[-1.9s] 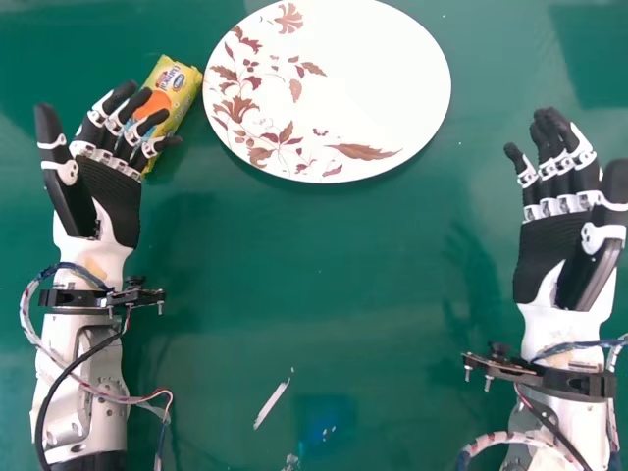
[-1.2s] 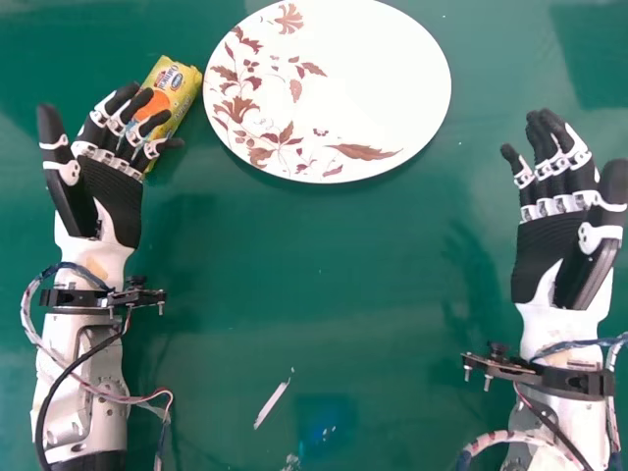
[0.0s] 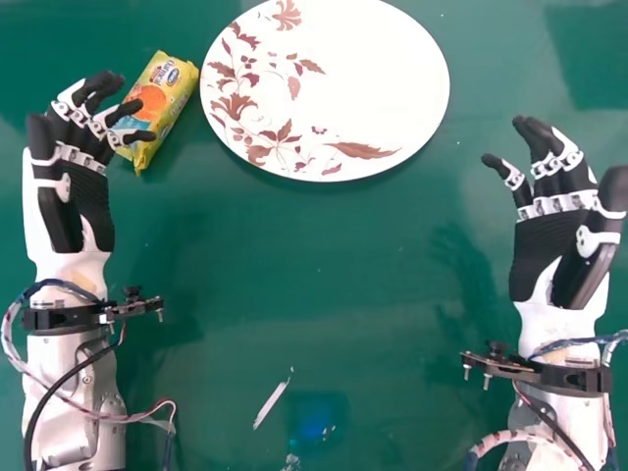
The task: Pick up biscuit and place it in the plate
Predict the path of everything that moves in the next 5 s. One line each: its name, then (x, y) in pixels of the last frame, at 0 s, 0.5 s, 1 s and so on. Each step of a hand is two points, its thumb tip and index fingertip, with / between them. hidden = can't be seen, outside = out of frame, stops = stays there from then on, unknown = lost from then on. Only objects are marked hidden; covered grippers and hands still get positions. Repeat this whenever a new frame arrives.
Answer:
left robot hand: (36, 118)/(110, 75) (70, 122)/(90, 46) (117, 127)/(91, 45) (139, 127)/(77, 40) (156, 126)/(80, 48) (168, 134)/(97, 77) (168, 130)/(103, 67) (160, 152)/(101, 83) (161, 147)/(106, 83) (182, 145)/(124, 79) (185, 143)/(130, 78)
right robot hand: (620, 170)/(530, 121) (618, 168)/(529, 118) (618, 174)/(529, 116) (623, 183)/(536, 112) (626, 182)/(541, 110) (626, 182)/(551, 108) (626, 182)/(543, 108) (611, 185)/(536, 114) (608, 185)/(530, 116) (609, 186)/(524, 119) (613, 187)/(526, 120)

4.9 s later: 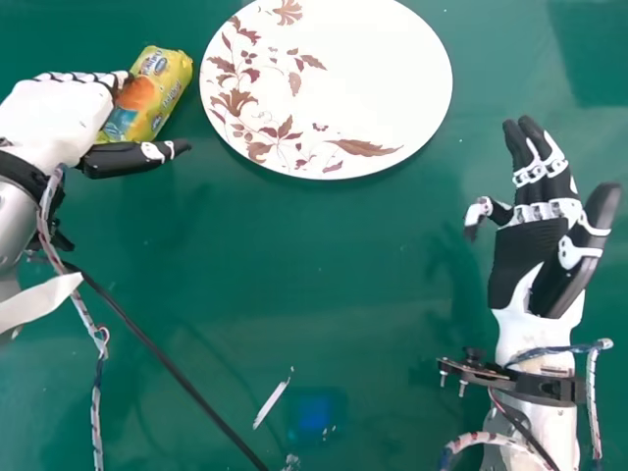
yellow biscuit packet: (144, 102) (138, 96) (135, 92) (131, 87) (129, 83) (126, 84) (131, 90) (135, 95) (149, 67) (135, 41) (153, 23)
left robot hand: (187, 145)/(132, 79) (178, 136)/(122, 78) (173, 133)/(113, 80) (167, 129)/(104, 81) (160, 122)/(96, 78) (154, 111)/(94, 80) (152, 108)/(98, 85) (151, 104)/(102, 90) (165, 80)/(113, 64) (155, 48)/(99, 31) (175, 29)/(116, 10)
right robot hand: (611, 186)/(525, 120) (618, 188)/(530, 121) (624, 188)/(539, 118) (626, 189)/(545, 115) (626, 196)/(550, 113) (626, 201)/(582, 109) (626, 201)/(605, 102) (626, 201)/(626, 96) (626, 201)/(626, 98) (626, 201)/(620, 100) (626, 199)/(616, 99)

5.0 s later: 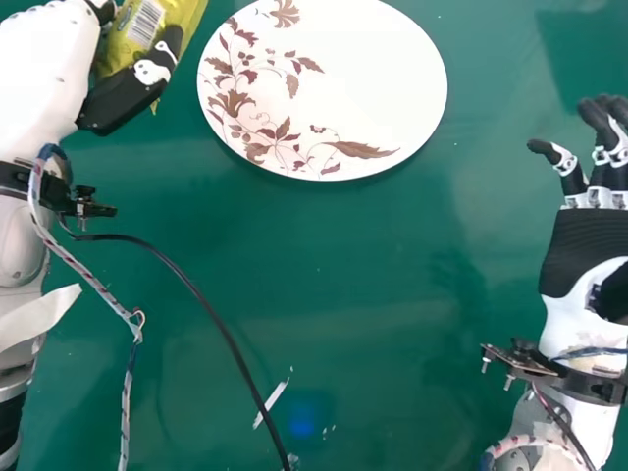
yellow biscuit packet: (153, 23) (215, 24) (278, 25) (314, 40) (337, 50) (332, 62) (331, 88) (336, 116) (341, 107) (336, 82) (333, 68)
white floral plate: (325, 87) (325, 87) (325, 87) (325, 87) (325, 87) (325, 87) (325, 87) (322, 86) (323, 81) (320, 64) (319, 53)
left robot hand: (175, 29)/(116, 10) (233, 25)/(178, 5) (291, 21)/(240, 0) (320, 47)/(273, 15) (339, 64)/(295, 25) (335, 80)/(294, 41) (335, 109)/(300, 69) (339, 135)/(310, 94) (344, 127)/(319, 83) (341, 101)/(313, 61) (341, 96)/(316, 44)
right robot hand: (626, 199)/(616, 99) (626, 198)/(620, 97) (626, 196)/(623, 94) (626, 196)/(626, 93) (626, 196)/(626, 92) (626, 195)/(626, 92) (626, 193)/(623, 89) (626, 192)/(619, 86) (626, 192)/(623, 87) (626, 194)/(626, 87) (626, 194)/(614, 88)

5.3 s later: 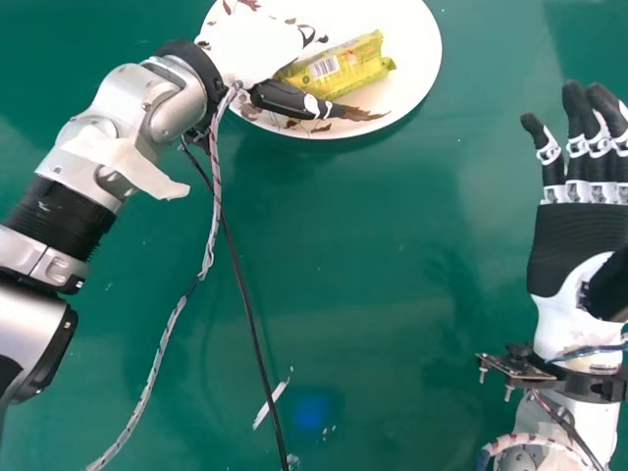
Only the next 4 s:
left robot hand: (343, 111)/(325, 38) (357, 107)/(339, 30) (342, 80)/(310, 17) (326, 53)/(281, 3) (279, 44)/(239, 0) (196, 20)/(206, 0) (106, 13)/(187, 16) (62, 50)/(168, 40) (36, 87)/(153, 61)
right robot hand: (626, 193)/(594, 88) (626, 190)/(580, 94) (626, 189)/(567, 103) (626, 187)/(555, 111) (626, 185)/(552, 110) (626, 180)/(566, 103) (626, 174)/(568, 102) (626, 169)/(569, 99) (626, 165)/(571, 96)

